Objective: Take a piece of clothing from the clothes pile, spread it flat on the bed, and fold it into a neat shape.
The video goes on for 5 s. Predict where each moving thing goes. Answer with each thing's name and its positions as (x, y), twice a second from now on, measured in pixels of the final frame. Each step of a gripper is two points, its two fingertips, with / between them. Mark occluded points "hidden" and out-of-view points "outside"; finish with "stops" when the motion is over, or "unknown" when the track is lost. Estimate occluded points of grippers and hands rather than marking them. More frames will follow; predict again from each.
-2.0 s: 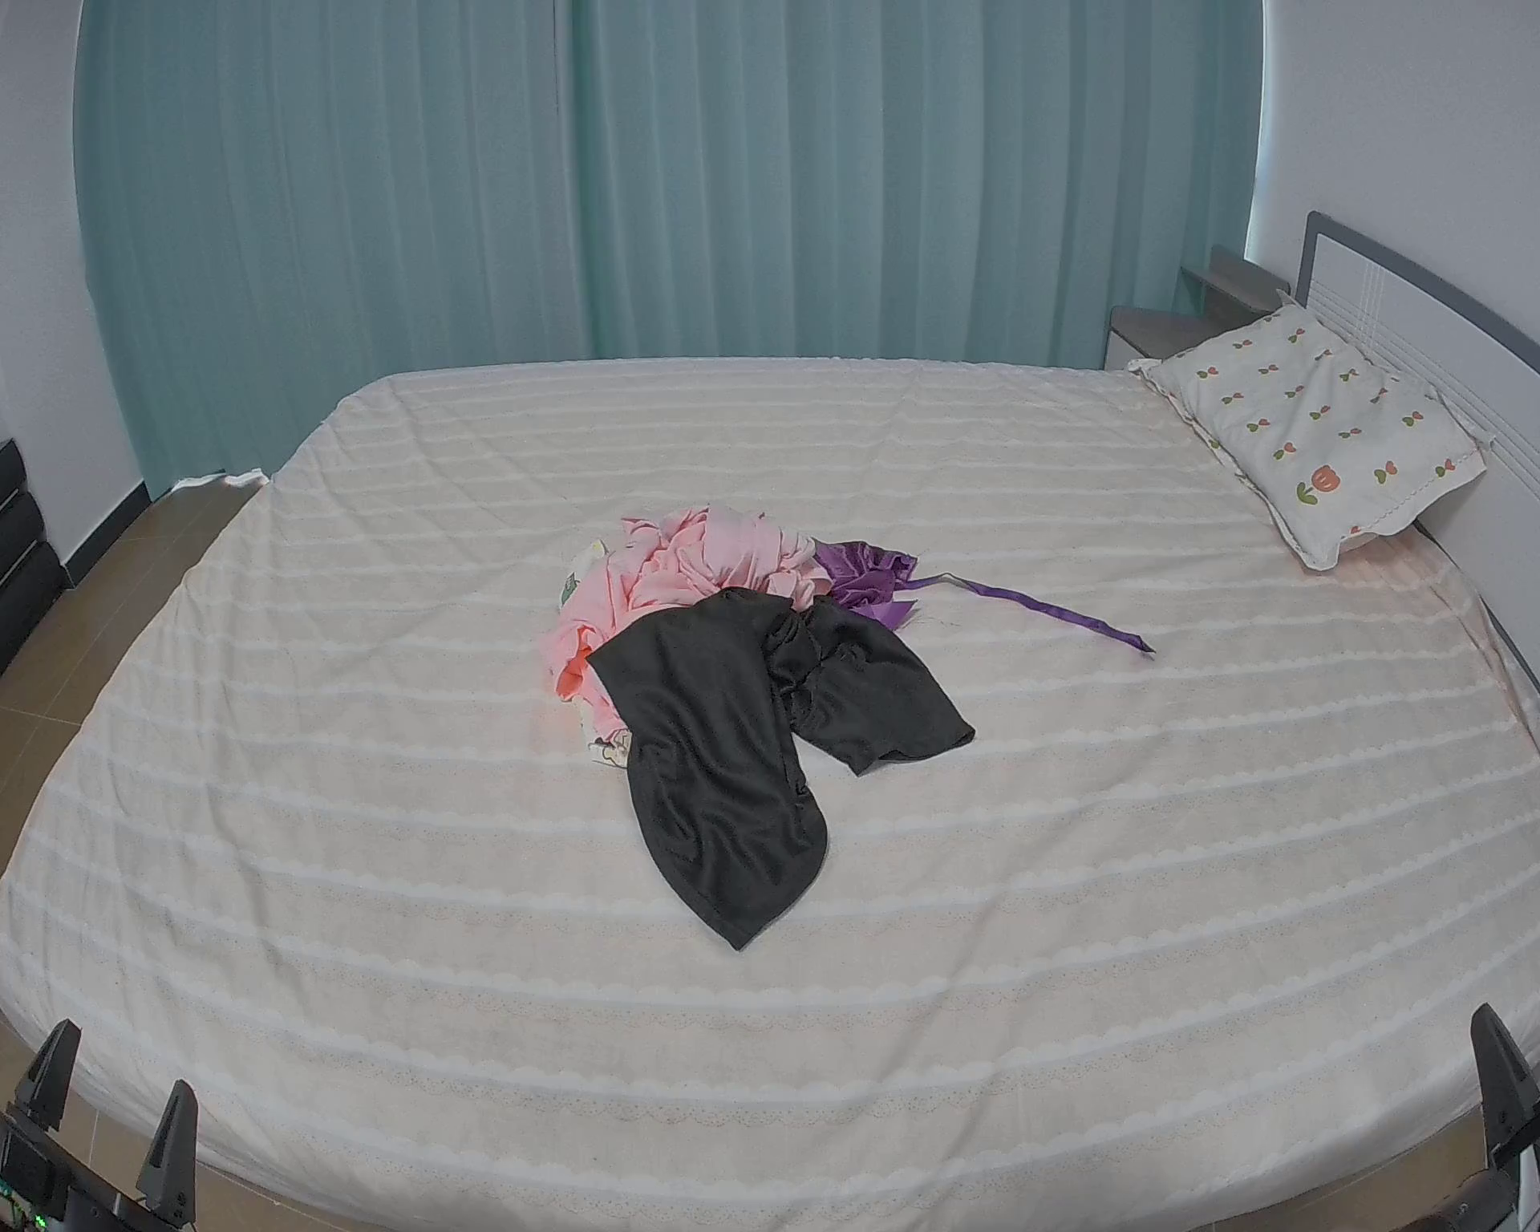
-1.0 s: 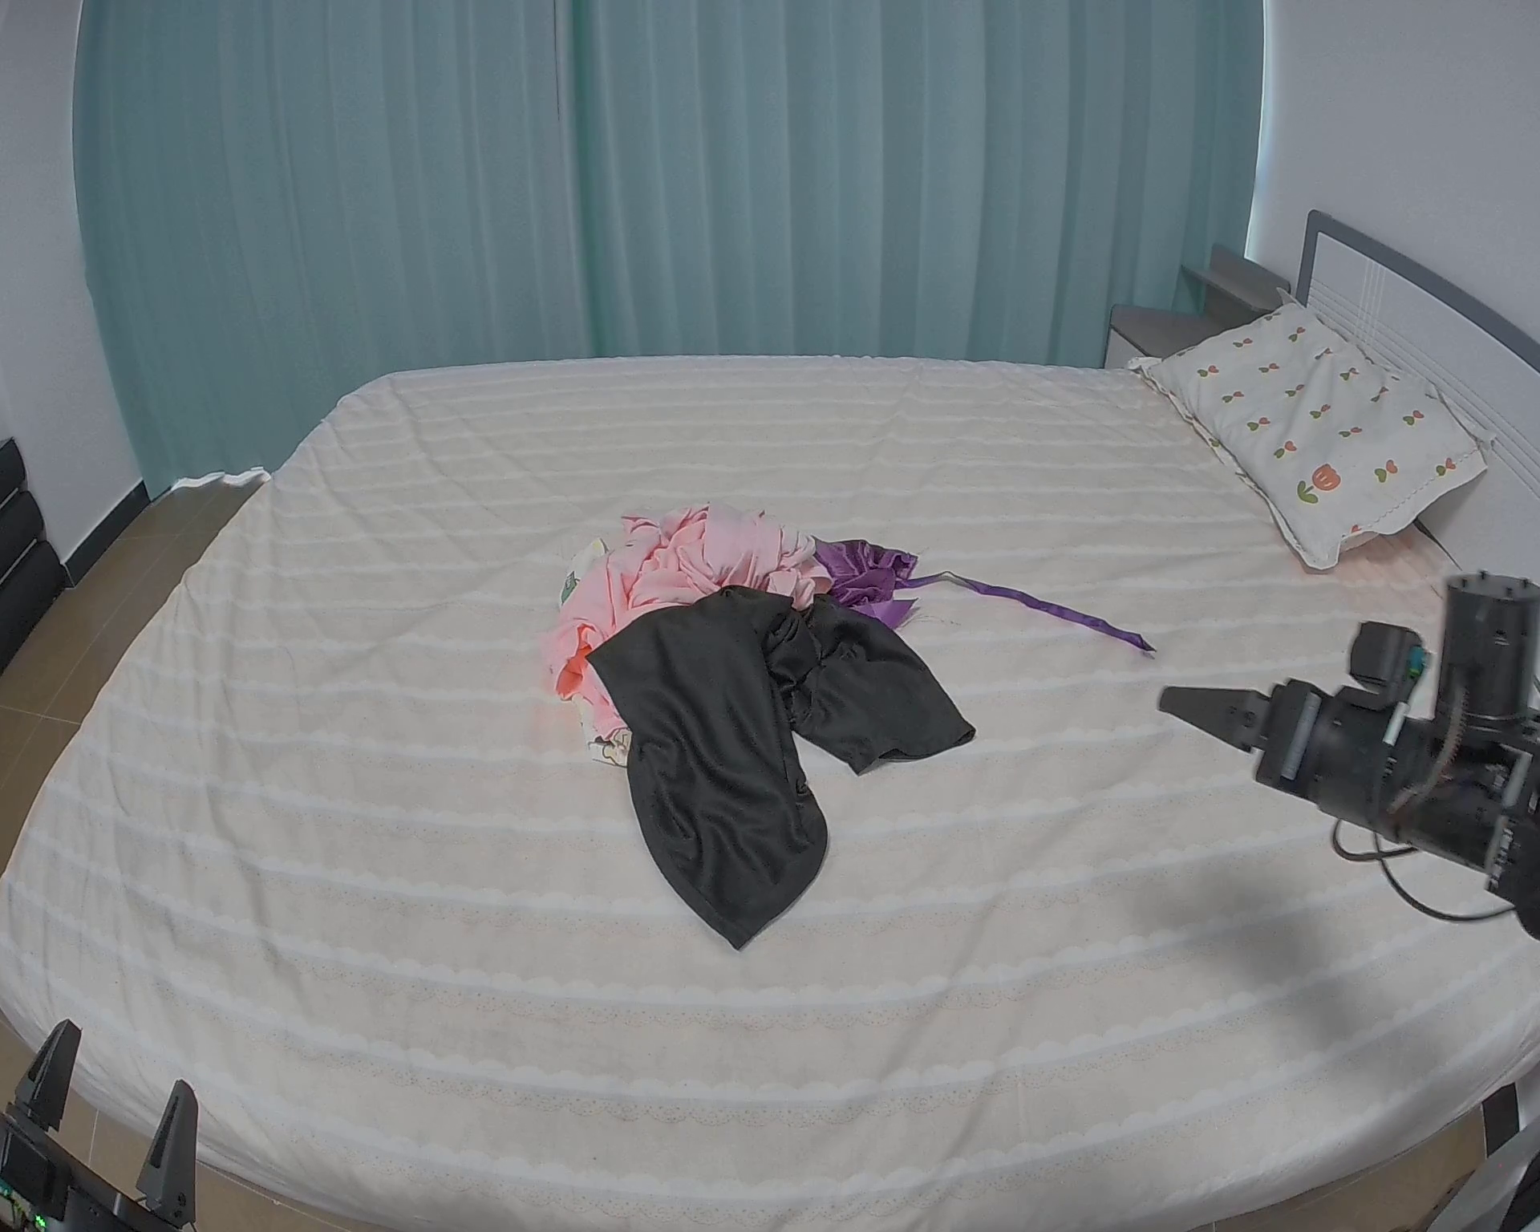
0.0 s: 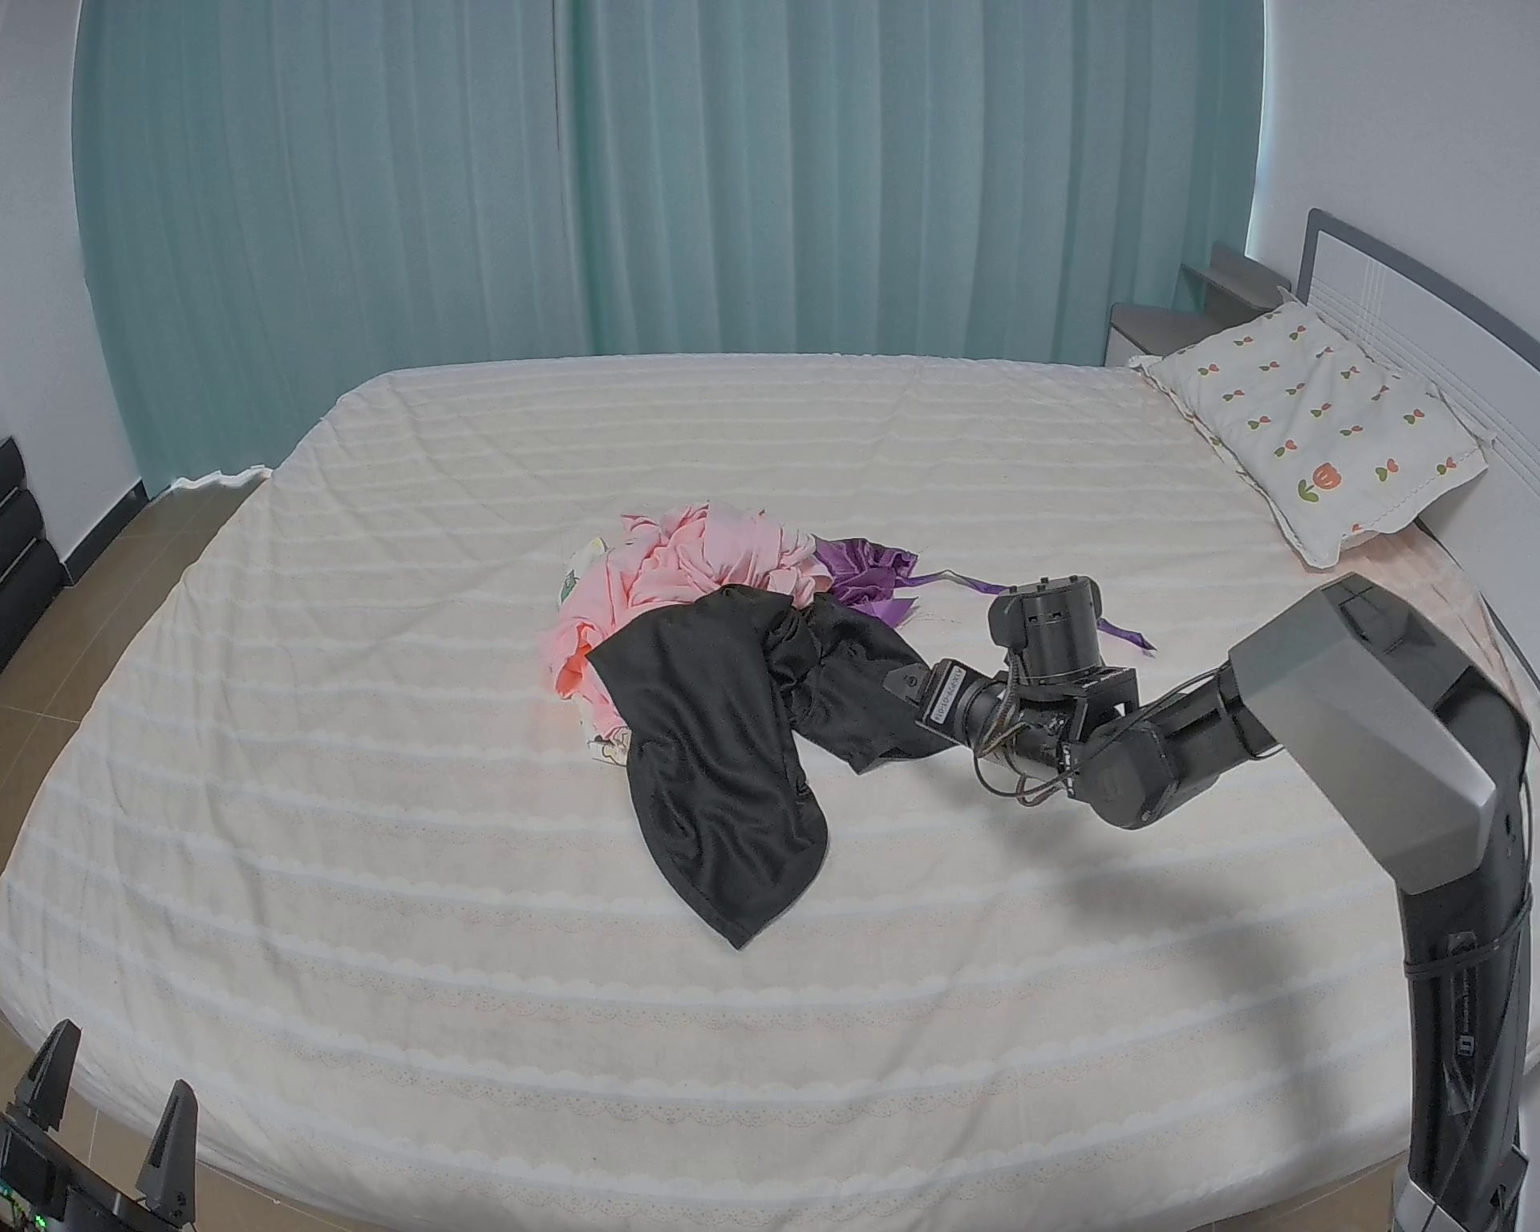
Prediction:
black T-shirt: (765, 727) (765, 727) (765, 727) (765, 727) (775, 739) (799, 763) (813, 775) stops
robot's left gripper: (75, 1026)/(184, 1086) (75, 1026)/(184, 1086) (75, 1026)/(184, 1086) (75, 1026)/(184, 1086) (75, 1026)/(184, 1086) (75, 1026)/(185, 1086) (76, 1024)/(189, 1089) (69, 979)/(175, 1052) (215, 935)/(326, 999) (420, 940)/(538, 958) (656, 923)/(778, 915)
robot's right gripper: (896, 681)/(986, 727) (856, 698)/(944, 739) (848, 707)/(928, 744) (891, 741)/(896, 743) (940, 833)/(946, 835) (1002, 874)/(1007, 876) (1014, 896)/(1019, 898) (1020, 889)/(1025, 891) stops

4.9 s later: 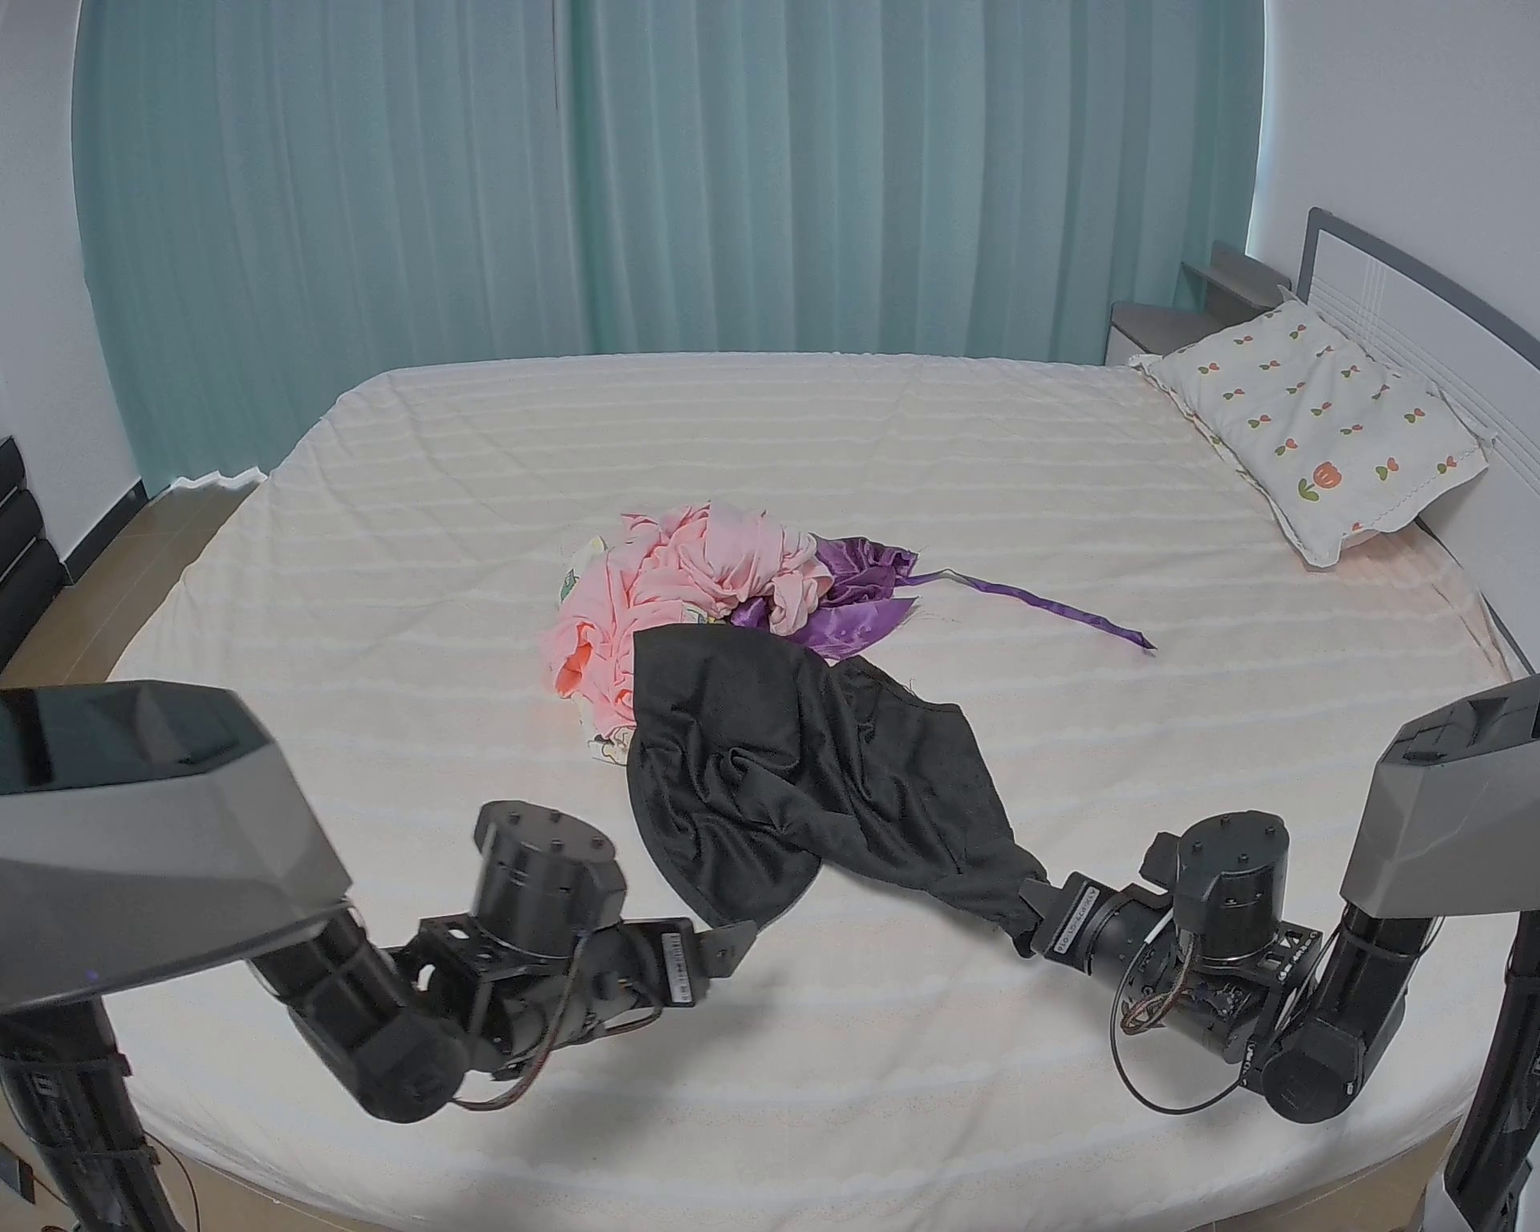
black T-shirt: (818, 775) (818, 775) (818, 776) (834, 769) (874, 747) (871, 748) (811, 818) (825, 821) (830, 792) (828, 789) (804, 789)
robot's left gripper: (622, 934)/(745, 930) (698, 929)/(815, 919) (707, 903)/(815, 880) (727, 888)/(734, 886) (679, 704)/(686, 700) (572, 630)/(580, 626) (526, 757)/(533, 754) (532, 800)/(540, 797) (537, 800)/(544, 797) (563, 803)/(570, 800) (569, 803)/(577, 800)
robot's right gripper: (1029, 884)/(1034, 886) (1026, 889)/(1031, 891) (1025, 890)/(1030, 893) (1023, 867)/(1028, 870) (1094, 692)/(1097, 696) (1139, 593)/(1141, 597) (1062, 694)/(1066, 697) (1092, 715)/(1096, 717) (1122, 703)/(1126, 705) stops

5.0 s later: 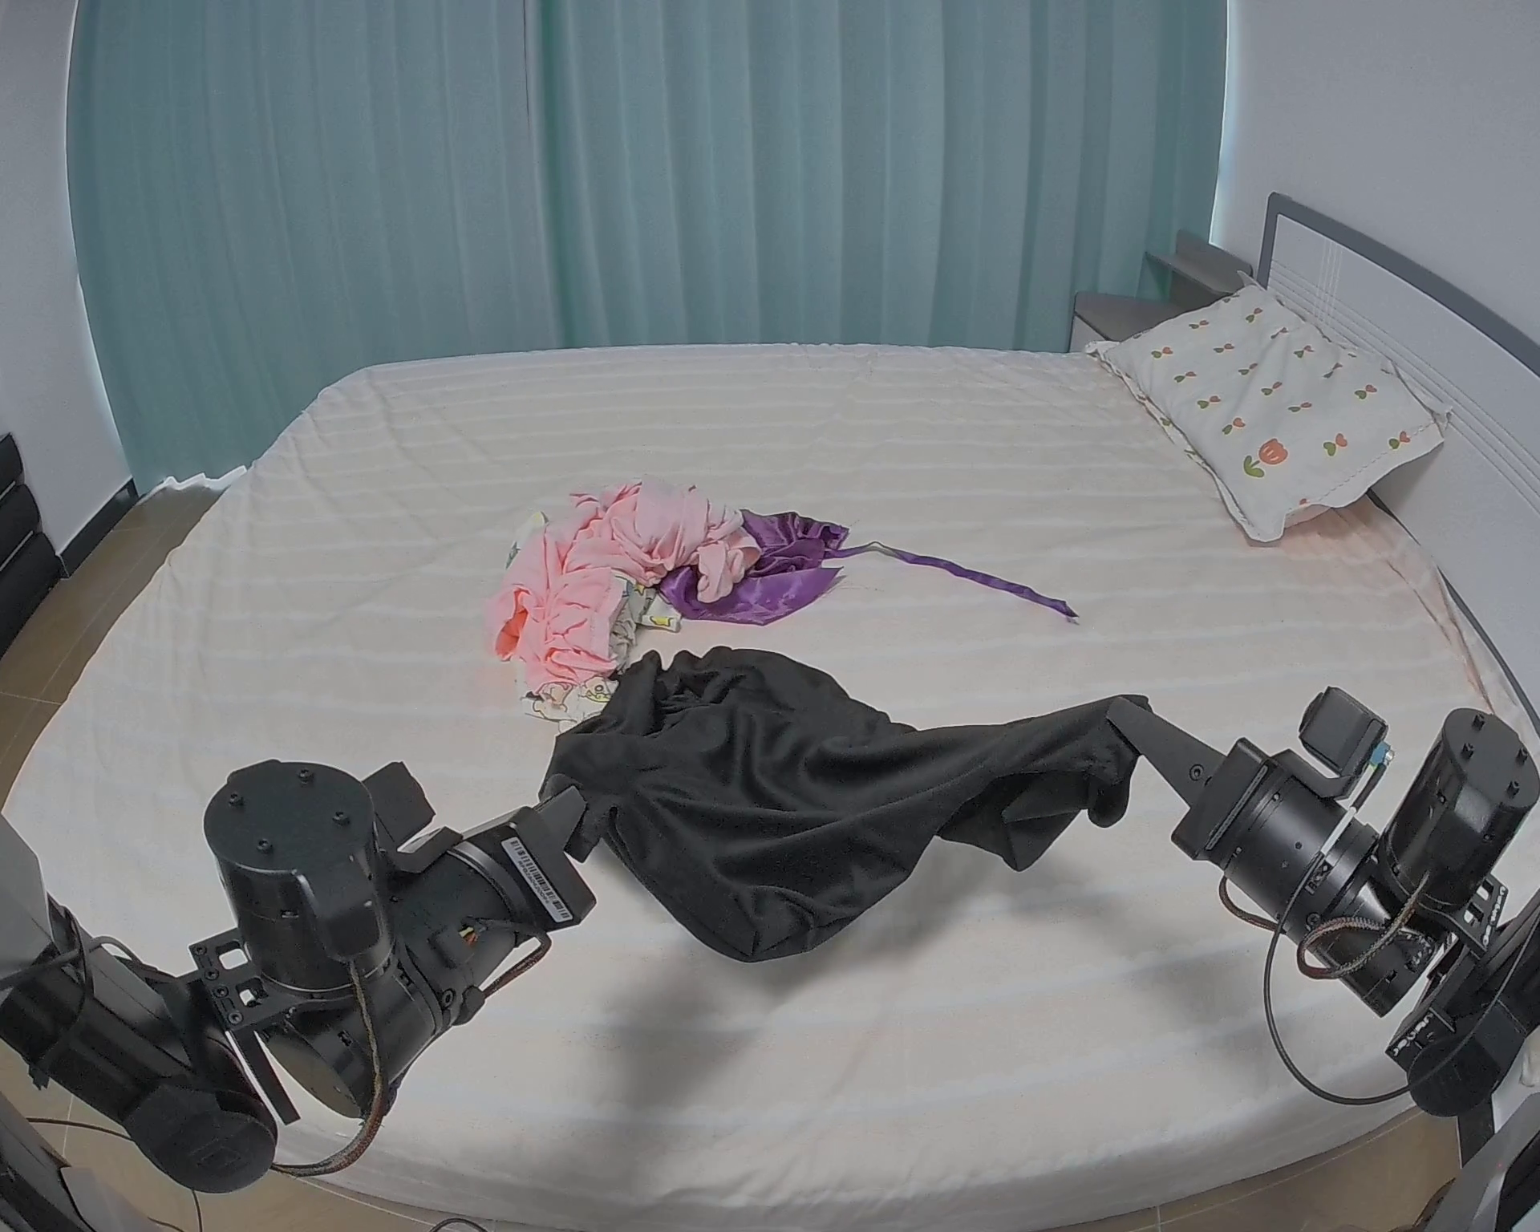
black T-shirt: (804, 789) (792, 794) (784, 807) (776, 820) (780, 820) (793, 811) (809, 792) (836, 733) (862, 673) (847, 669) (813, 763)
robot's left gripper: (569, 803)/(577, 800) (570, 799)/(577, 796) (566, 790)/(573, 787) (561, 785)/(568, 782) (562, 787)/(570, 783) (558, 781)/(565, 778) (514, 736)/(522, 733) (418, 606)/(425, 601) (312, 464)/(319, 457) (367, 511)/(374, 505) (430, 545)/(437, 540)
robot's right gripper: (1120, 706)/(1124, 708) (1121, 705)/(1125, 707) (1132, 697)/(1135, 699) (1137, 694)/(1140, 696) (1133, 699)/(1137, 701) (1134, 701)/(1138, 703) (1155, 676)/(1159, 678) (1223, 370)/(1225, 375) (1303, 35)/(1305, 45) (1186, 157)/(1191, 164) (1091, 289)/(1096, 294)

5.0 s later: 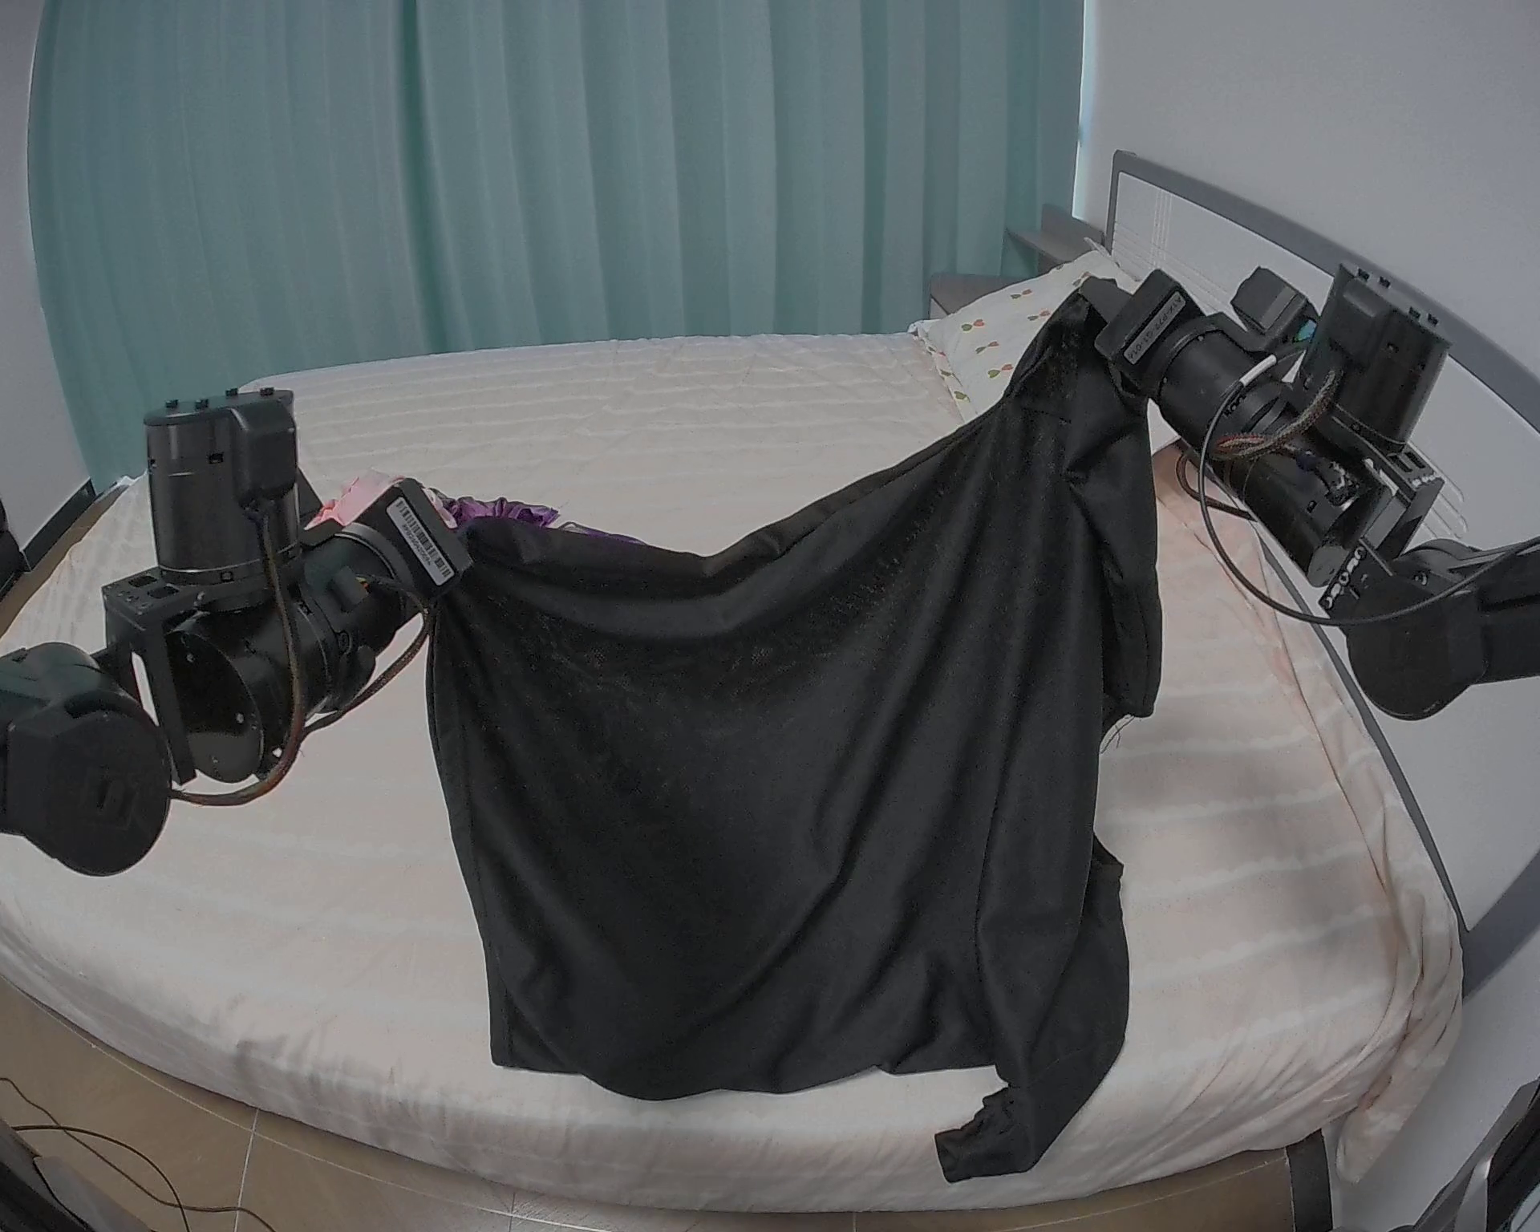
black T-shirt: (813, 763) (823, 865) (821, 949) (821, 965) (821, 965) (821, 895) (818, 873) (818, 869) (816, 867) (821, 853) (828, 837)
robot's left gripper: (430, 545)/(437, 540) (507, 617)/(513, 612) (535, 707)/(579, 674) (485, 750)/(572, 682) (455, 866)/(545, 798) (461, 1025)/(559, 972) (472, 1050)/(573, 1001) (506, 1010)/(512, 1007) (469, 991)/(475, 988) (453, 973)/(459, 969) (425, 956)/(430, 952)
robot's right gripper: (1091, 289)/(1096, 294) (1065, 401)/(1069, 405) (1009, 502)/(1069, 555) (1048, 584)/(1121, 642) (1115, 804)/(1192, 851) (1146, 949)/(1222, 986) (1127, 958)/(1202, 995) (1085, 991)/(1163, 1024) (1087, 989)/(1104, 996) (1151, 862)/(1155, 864) (1168, 819)/(1171, 822)

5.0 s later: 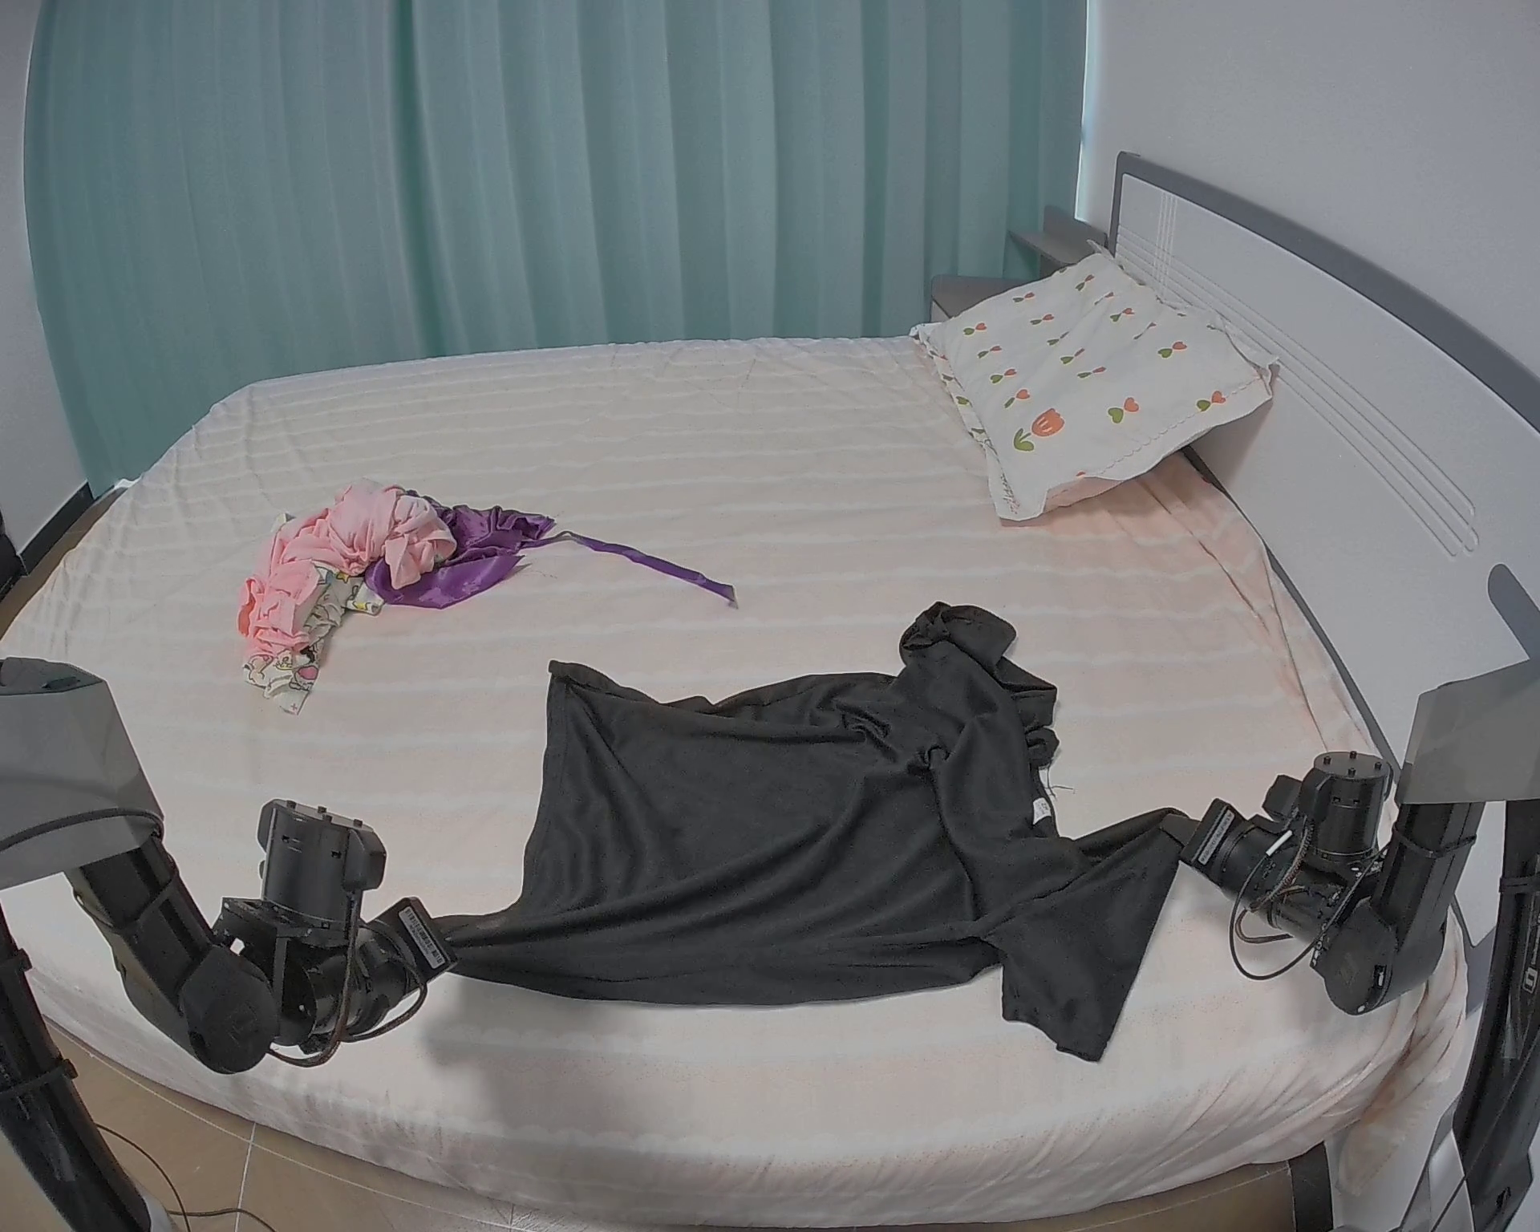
black T-shirt: (828, 837) (821, 836) (815, 835) (810, 835) (806, 835) (806, 837) (805, 855) (798, 888) (795, 899) stops
robot's left gripper: (425, 956)/(430, 952) (391, 960)/(396, 957) (370, 934)/(375, 931) (351, 913)/(356, 909) (343, 909)/(347, 905) (345, 912)/(349, 909) (351, 956)/(357, 953) (368, 1049)/(374, 1049) (375, 1098)/(381, 1098) (330, 1102)/(441, 1104) (297, 1027)/(404, 1013)
robot's right gripper: (1168, 819)/(1171, 822) (1128, 833)/(1151, 850) (1114, 882)/(1173, 921) (1041, 972)/(1112, 988) (1021, 1007)/(1095, 1018) (1064, 1042)/(1069, 1042) (1108, 1065)/(1113, 1065) (1144, 1108)/(1149, 1106) (1159, 1129)/(1164, 1127) (1113, 1140)/(1199, 1097) (1135, 1062)/(1224, 1025)

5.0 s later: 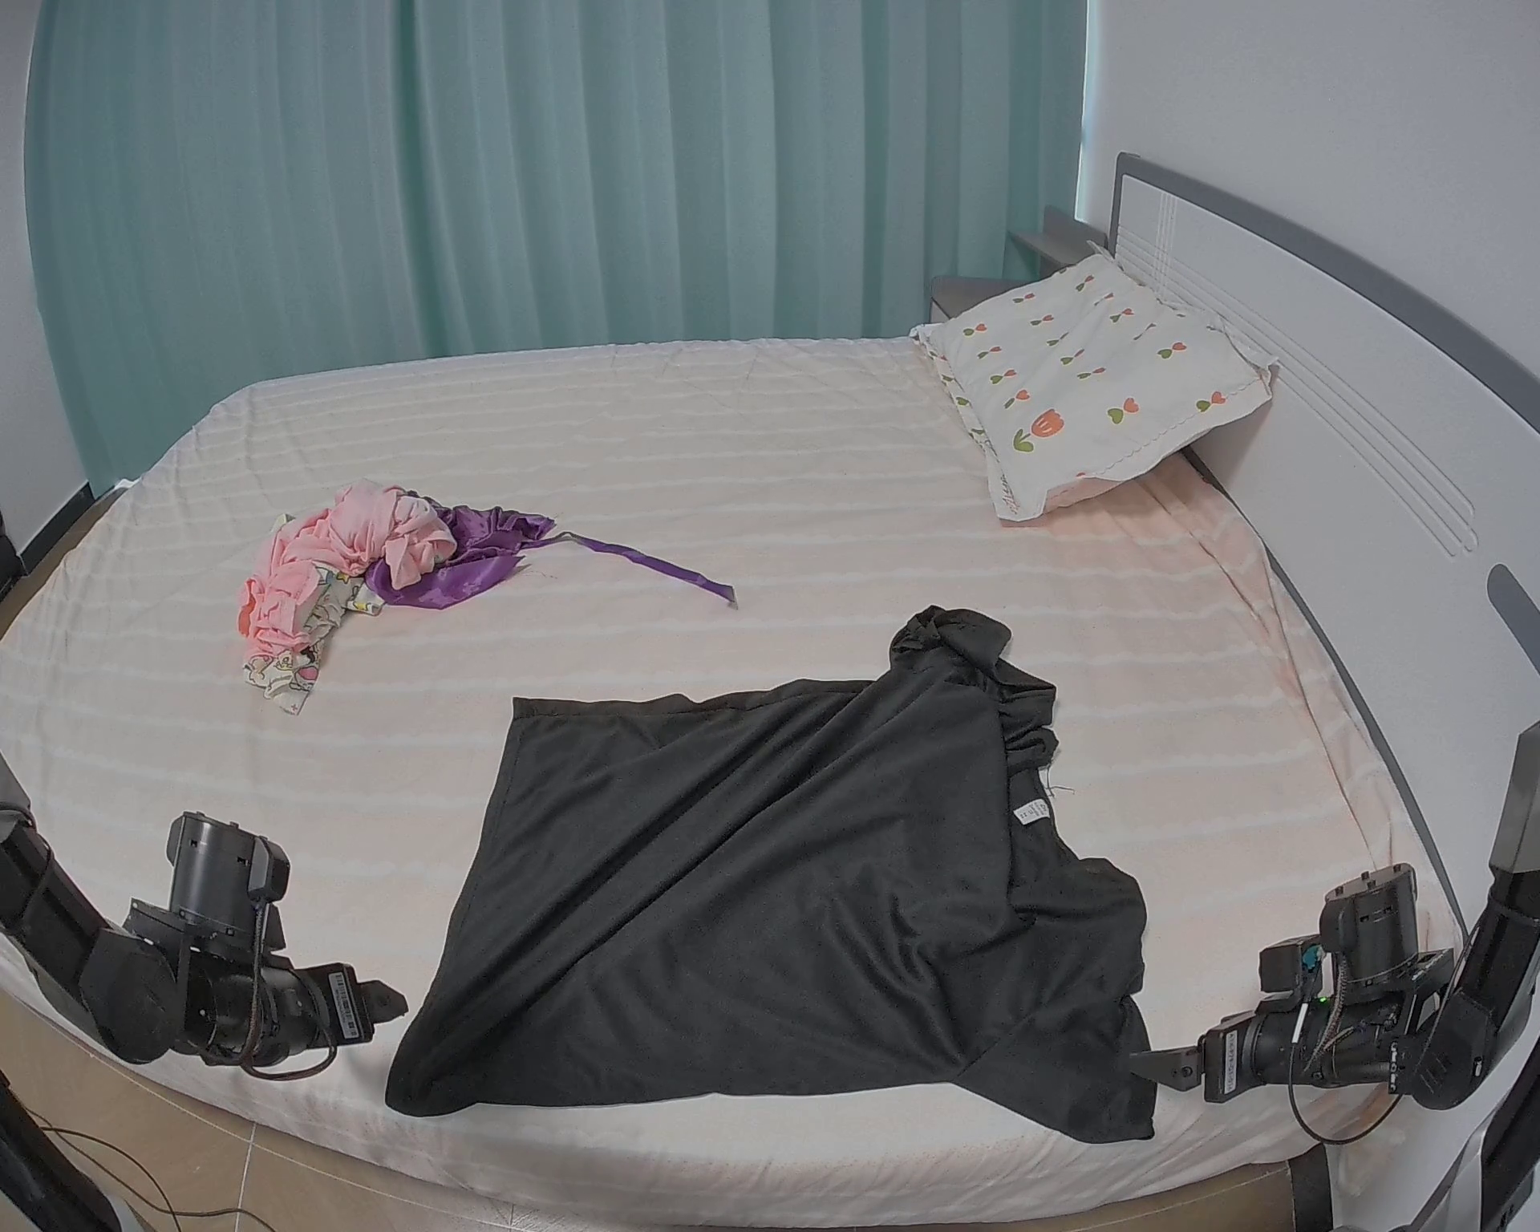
black T-shirt: (794, 905) (794, 905) (830, 905) (860, 913) (867, 932) (871, 952) (873, 967) (873, 967) (866, 967) (846, 974) (837, 977)
robot's left gripper: (296, 1022)/(402, 1007) (289, 994)/(395, 975) (286, 990)/(392, 969) (322, 979)/(423, 942) (346, 977)/(439, 924) (368, 989)/(461, 935) (386, 994)/(478, 934) (400, 1003)/(494, 945) (408, 1008)/(504, 953) (415, 994)/(506, 931) (460, 883)/(541, 811)
robot's right gripper: (1135, 1057)/(1225, 1022) (1132, 1026)/(1223, 1000) (1129, 1026)/(1220, 1001) (1136, 989)/(1227, 978) (1138, 945)/(1226, 948) (1131, 927)/(1218, 936) (1133, 876)/(1216, 908) stops

